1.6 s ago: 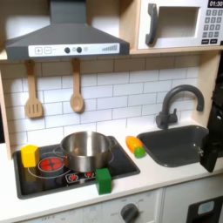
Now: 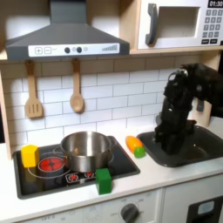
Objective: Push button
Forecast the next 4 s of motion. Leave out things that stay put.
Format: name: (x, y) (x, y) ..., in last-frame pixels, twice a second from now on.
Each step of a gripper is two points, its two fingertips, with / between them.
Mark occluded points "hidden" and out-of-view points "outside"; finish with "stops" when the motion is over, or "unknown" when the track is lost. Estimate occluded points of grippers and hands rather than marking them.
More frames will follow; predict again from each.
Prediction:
gripper: (166, 152)/(168, 152) (145, 135)/(145, 135) (127, 116)/(127, 116) (114, 92)/(114, 92) (102, 74)/(102, 74) (93, 64)/(93, 64) (86, 56)/(86, 56) (83, 53)/(83, 53) (79, 48)/(79, 48)

